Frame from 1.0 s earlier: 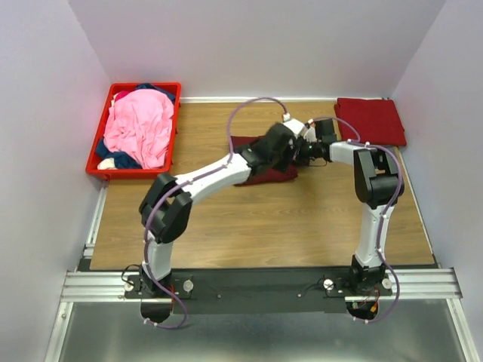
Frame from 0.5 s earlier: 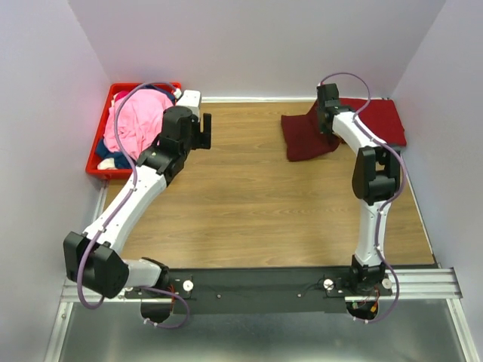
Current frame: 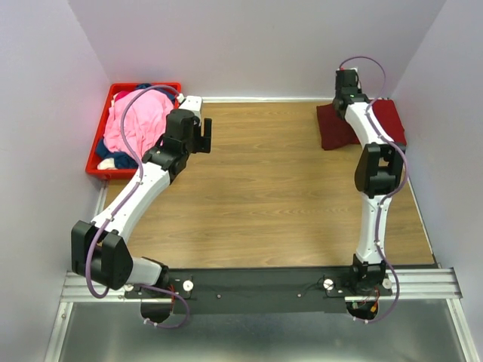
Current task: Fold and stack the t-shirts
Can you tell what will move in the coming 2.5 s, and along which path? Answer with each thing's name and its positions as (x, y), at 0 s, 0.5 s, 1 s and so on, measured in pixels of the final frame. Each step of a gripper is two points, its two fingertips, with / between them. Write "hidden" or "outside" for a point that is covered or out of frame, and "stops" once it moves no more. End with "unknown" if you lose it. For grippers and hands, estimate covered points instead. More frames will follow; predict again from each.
folded maroon t-shirt: (342, 124) (358, 121) (372, 121) stops
robot's left gripper: (184, 135)/(206, 138) (186, 135)/(207, 138) (188, 138)/(209, 141) (189, 139)/(209, 142) (183, 129)/(205, 131) (128, 119)/(160, 116)
robot's right gripper: (361, 112)/(361, 112) (378, 100)/(378, 100) (391, 113)/(391, 113) (381, 117)/(398, 119) (396, 75)/(421, 85) (418, 93)/(450, 108)

